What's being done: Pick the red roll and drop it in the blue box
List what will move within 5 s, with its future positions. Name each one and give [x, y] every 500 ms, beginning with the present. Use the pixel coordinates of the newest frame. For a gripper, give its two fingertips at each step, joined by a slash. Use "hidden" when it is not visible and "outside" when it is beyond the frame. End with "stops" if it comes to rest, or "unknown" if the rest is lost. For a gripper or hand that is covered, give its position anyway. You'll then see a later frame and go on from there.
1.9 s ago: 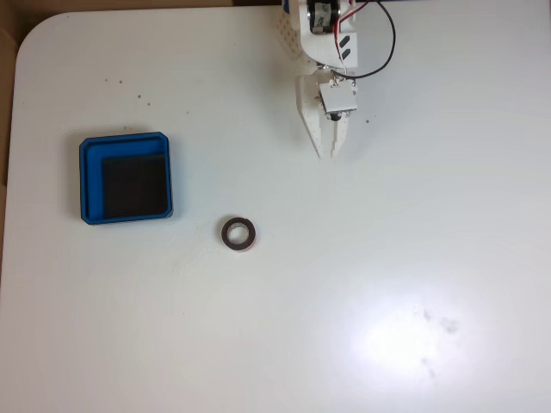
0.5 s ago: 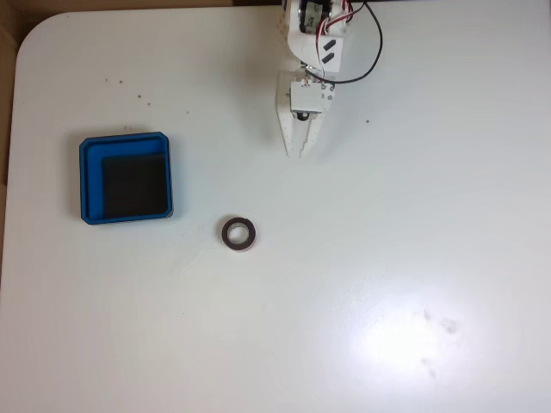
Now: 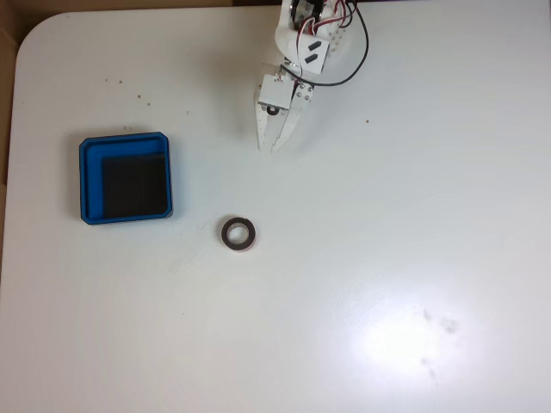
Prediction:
gripper: [262, 151]/[262, 151] [262, 150]/[262, 150] [269, 166]/[269, 166] [261, 202]/[261, 202] [252, 234]/[252, 234] [244, 243]/[244, 243] [238, 241]/[238, 241] [236, 239]/[246, 250] [236, 238]/[247, 249] [236, 238]/[250, 252] [239, 236]/[252, 250]

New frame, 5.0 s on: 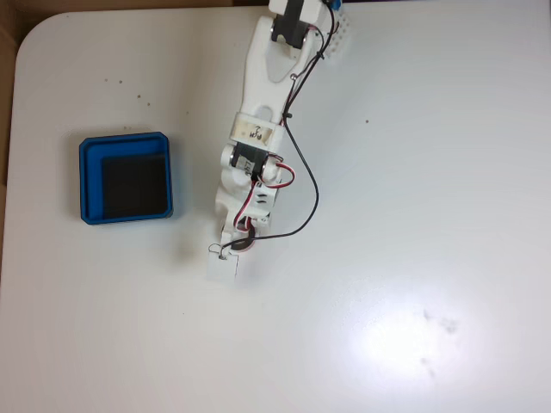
red tape roll: [238, 234] [240, 233] [242, 230] [242, 226] [237, 227] [232, 229] [202, 218] [154, 189] [127, 169] [124, 167] [124, 175]
gripper: [239, 236]/[252, 250] [246, 238]/[259, 252] [248, 237]/[261, 251] [250, 234]/[263, 248] [249, 234]/[250, 235] [242, 240]/[242, 240] [212, 233]/[213, 234] [160, 204]/[160, 204] [127, 175]/[128, 176] [129, 176]/[129, 176] [124, 188]/[124, 189]

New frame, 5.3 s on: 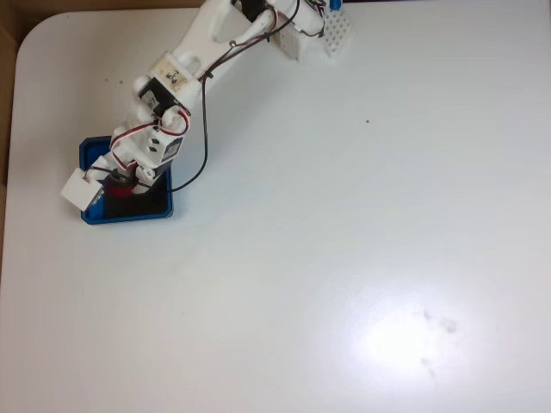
gripper: [124, 191]/[124, 192] [123, 191]/[124, 195] [117, 185]/[119, 198] [133, 157]/[135, 170] [151, 137]/[155, 149] [179, 127]/[184, 137] [198, 123]/[205, 132] [221, 136]/[230, 142] [279, 157]/[293, 159] [319, 161]/[335, 160] [319, 160]/[328, 159]

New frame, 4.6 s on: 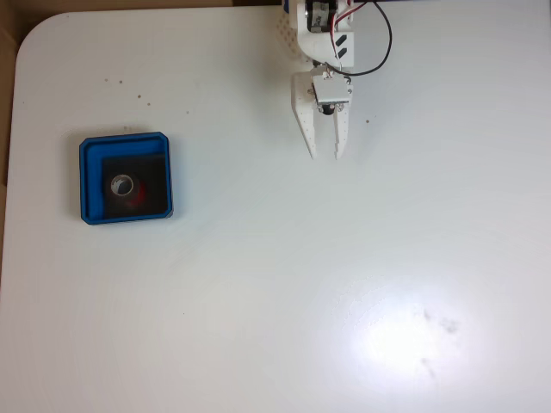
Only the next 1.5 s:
gripper: [319, 161]/[335, 160] [319, 159]/[322, 159] stops

